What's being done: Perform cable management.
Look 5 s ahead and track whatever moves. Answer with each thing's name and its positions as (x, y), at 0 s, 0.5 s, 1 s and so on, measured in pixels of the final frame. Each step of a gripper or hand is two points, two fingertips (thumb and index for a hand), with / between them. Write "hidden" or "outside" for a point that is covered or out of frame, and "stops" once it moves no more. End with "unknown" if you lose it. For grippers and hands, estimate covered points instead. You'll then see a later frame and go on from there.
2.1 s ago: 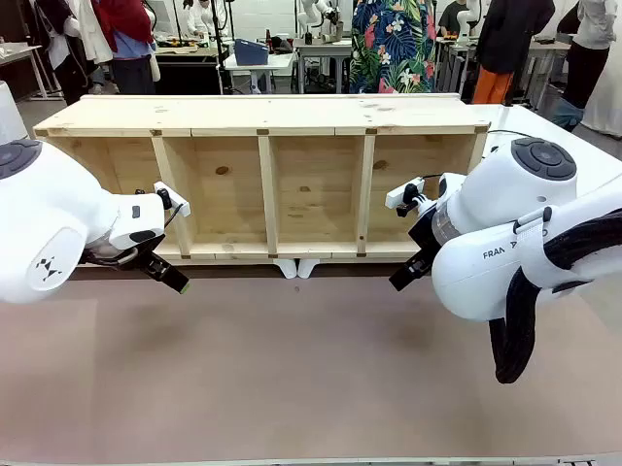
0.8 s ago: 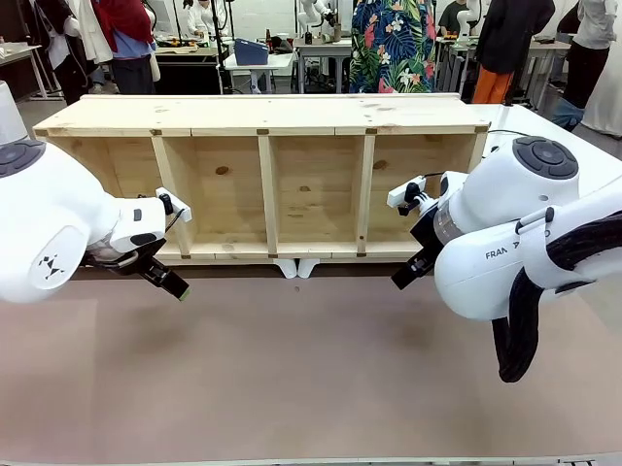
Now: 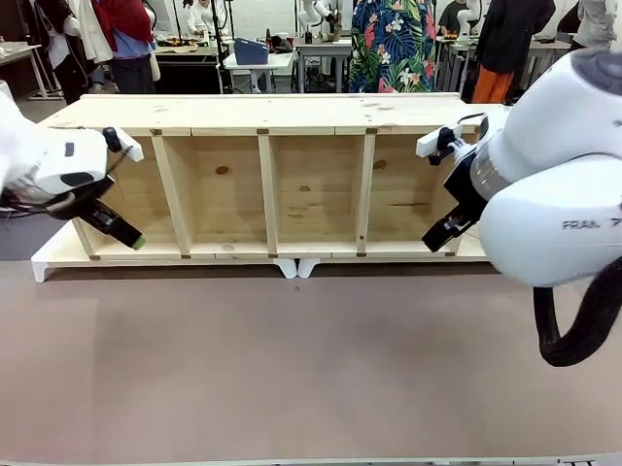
black power cable with plug: hidden (515, 155) (515, 155) (515, 155) (515, 155) (515, 155) (515, 155) (509, 156) (483, 135) (396, 44) (340, 34)
hand on the left: outside (487, 177)/(486, 184) (487, 177)/(487, 184) (487, 177)/(487, 184) (487, 177)/(487, 184) (488, 176)/(487, 184) (495, 179)/(490, 186) outside outside outside (315, 56)/(324, 80)
hand on the right: outside outside outside outside outside outside (492, 144)/(501, 147) (491, 142)/(499, 145) (474, 121)/(479, 126) (400, 37)/(393, 43) (358, 3)/(348, 3)
robot's left gripper: (141, 244)/(107, 219) (85, 200)/(40, 174) (3, 177)/outside outside stops
robot's right gripper: (472, 220)/(433, 245) (535, 187)/(485, 212) (598, 173)/(538, 194) stops

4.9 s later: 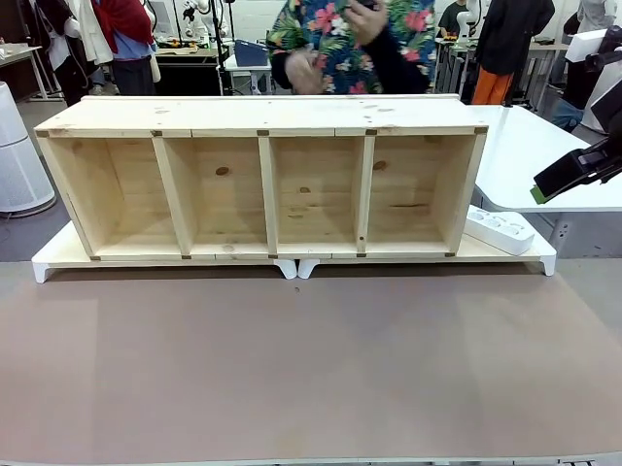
black power cable with plug: (340, 34) hidden hidden hidden hidden hidden (226, 276) (223, 283) (222, 294) (219, 302) (214, 309)

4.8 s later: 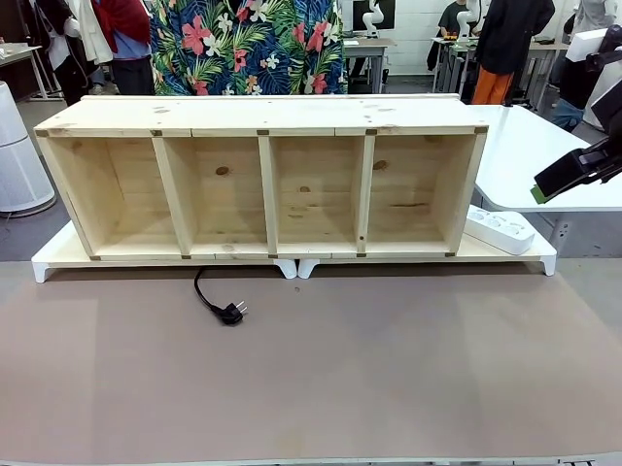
black power cable with plug: (216, 306) (211, 315) (205, 318) (199, 321) (194, 324) (190, 325) (187, 327) (190, 326) (202, 321) stops

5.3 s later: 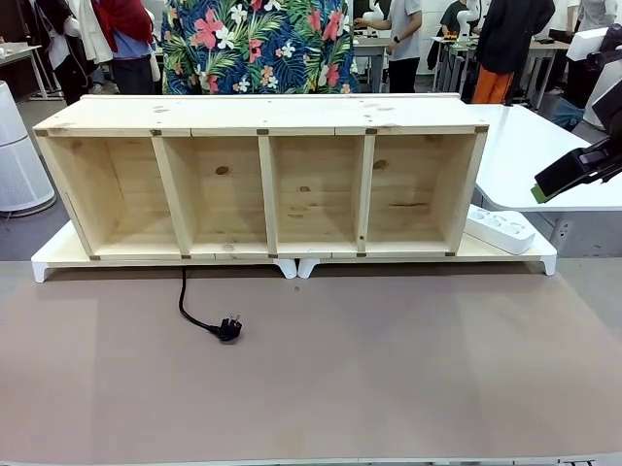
robot's right gripper: (597, 176)/(538, 195) (547, 170)/(493, 196) (466, 164)/(415, 192) (367, 176)/(319, 202) (314, 196)/(268, 222) (292, 236)/(249, 262) (271, 249)/(228, 275) (272, 249)/(229, 276) (272, 249)/(229, 275) (247, 268)/(205, 296) (224, 291)/(186, 321)

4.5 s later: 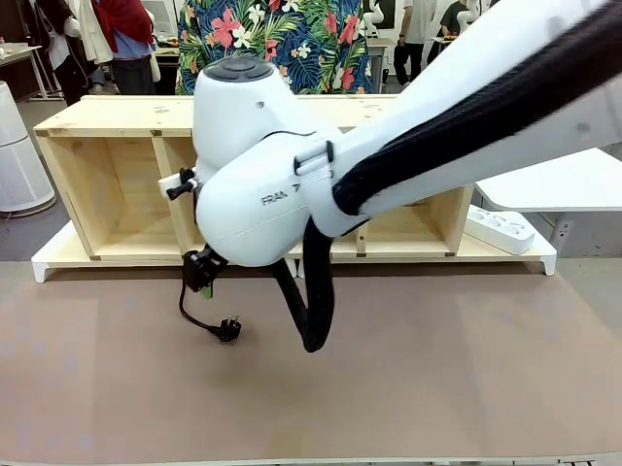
robot's right gripper: (247, 268)/(205, 296) (224, 291)/(186, 321) (223, 306)/(188, 337) (229, 313)/(196, 342) (233, 315)/(200, 343) (230, 319)/(206, 341) (228, 320)/(205, 340) (224, 327)/(212, 338) (220, 330)/(217, 332) stops

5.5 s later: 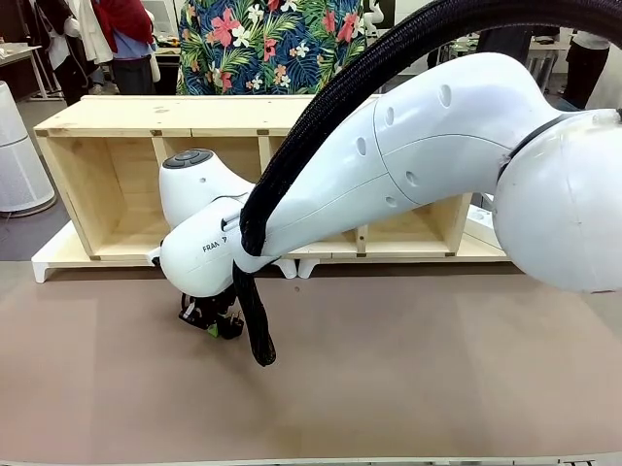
black power cable with plug: (205, 317) (205, 318) (210, 323) (226, 333) (257, 337) (284, 328) (307, 314) (318, 309) (317, 309) (319, 308) (330, 303)
robot's right gripper: (221, 328)/(216, 334) (221, 329)/(215, 334) (224, 334)/(218, 339) (243, 354)/(236, 360) (284, 363)/(276, 368) (326, 366)/(318, 371) (340, 346)/(331, 349) (347, 338)/(339, 340) (347, 338)/(339, 341) (347, 340)/(339, 342) (357, 347)/(348, 349)

